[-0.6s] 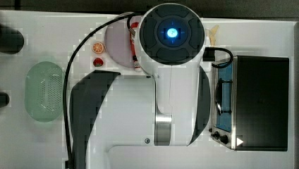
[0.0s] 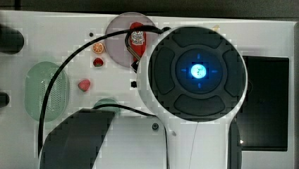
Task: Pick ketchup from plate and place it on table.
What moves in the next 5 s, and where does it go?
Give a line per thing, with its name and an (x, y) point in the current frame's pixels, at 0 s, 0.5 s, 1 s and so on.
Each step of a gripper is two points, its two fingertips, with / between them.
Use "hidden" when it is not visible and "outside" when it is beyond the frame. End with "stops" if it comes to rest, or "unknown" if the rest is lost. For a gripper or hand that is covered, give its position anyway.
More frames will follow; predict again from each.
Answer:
red ketchup bottle: (137, 44) (137, 44) (137, 44) hidden hidden hidden (137, 43) (137, 42) hidden hidden (162, 88)
robot gripper: (143, 92)/(175, 92) (139, 74)/(167, 74) (136, 56)/(159, 56) (133, 51)/(154, 49) (130, 50)/(149, 47) (131, 49)/(145, 45) (131, 47)/(143, 43) (131, 44)/(144, 41) (139, 51)/(155, 48) (152, 69)/(169, 69) (155, 89)/(169, 92)

